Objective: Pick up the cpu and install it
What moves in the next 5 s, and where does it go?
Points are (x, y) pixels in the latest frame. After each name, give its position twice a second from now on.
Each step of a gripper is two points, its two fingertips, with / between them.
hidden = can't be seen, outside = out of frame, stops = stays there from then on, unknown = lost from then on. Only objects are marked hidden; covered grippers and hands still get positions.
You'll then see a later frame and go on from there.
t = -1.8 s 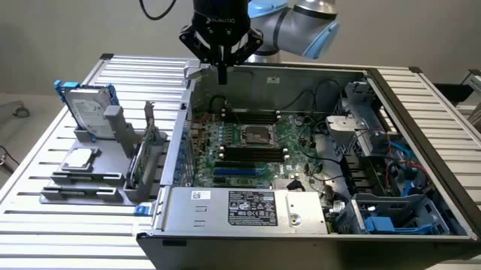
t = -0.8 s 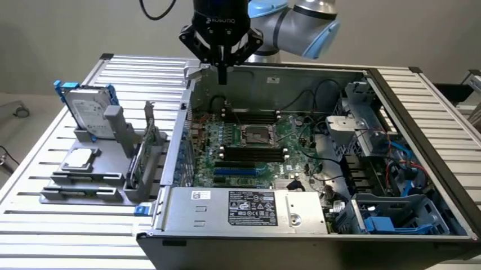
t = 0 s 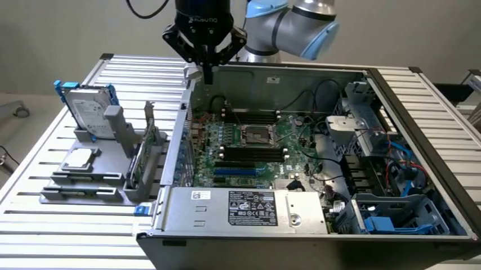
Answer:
gripper: (209, 83)/(209, 83) (196, 83)/(196, 83) (183, 83)/(183, 83) (171, 84)/(170, 84) (158, 85)/(158, 85) (145, 86)/(145, 86) (133, 86)/(132, 86) (120, 87)/(120, 87) (107, 88)/(107, 88) (95, 89)/(94, 89) (82, 89)/(82, 89)

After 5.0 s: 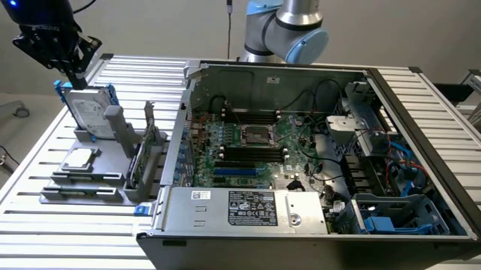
gripper: (82, 89)/(82, 89) (70, 90)/(69, 90) (57, 91)/(57, 91) (49, 91)/(49, 91) (49, 91)/(49, 91) (49, 91)/(49, 91) (52, 92)/(46, 91) (57, 92)/(41, 90) (62, 91)/(35, 89) stops

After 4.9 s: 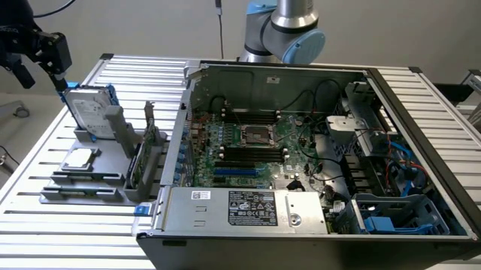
gripper: (63, 91)/(33, 88) (63, 91)/(33, 88) (64, 92)/(34, 89) (66, 96)/(36, 94) (68, 100)/(38, 98) (71, 103)/(40, 102) (73, 107)/(43, 107) (75, 111)/(46, 111) (77, 115)/(48, 115) (79, 118)/(50, 118) (81, 122)/(52, 122)

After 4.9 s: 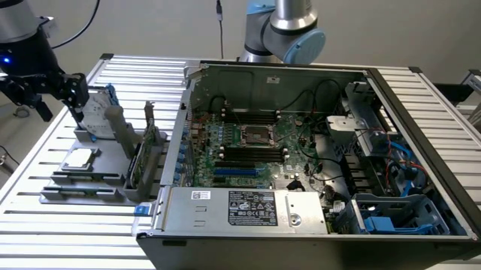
gripper: (80, 121)/(51, 121) (82, 125)/(53, 125) (83, 129)/(54, 129) (82, 134)/(54, 134) (83, 139)/(55, 139) (84, 142)/(57, 142) (86, 145)/(59, 145) (88, 149)/(61, 149) (89, 152)/(63, 151) (90, 154)/(64, 153) (91, 155)/(65, 155)

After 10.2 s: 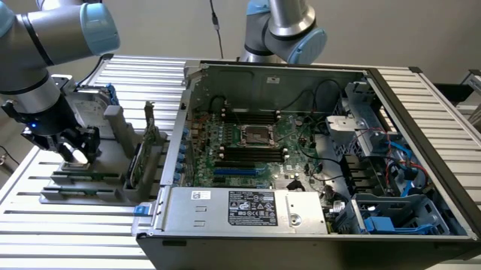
silver CPU chip: (79, 157) (79, 157) (78, 156) (78, 153) (74, 148) (70, 141) (65, 134) (60, 127) (55, 119) (54, 109) (53, 103)
gripper: (92, 161)/(71, 160) (92, 160)/(72, 159) (92, 159)/(71, 158) (91, 156)/(70, 155) (87, 151)/(67, 150) (83, 144)/(62, 143) (79, 137)/(57, 136) (74, 130)/(51, 129) (70, 122)/(46, 121) (69, 112)/(44, 111) (70, 102)/(45, 100)

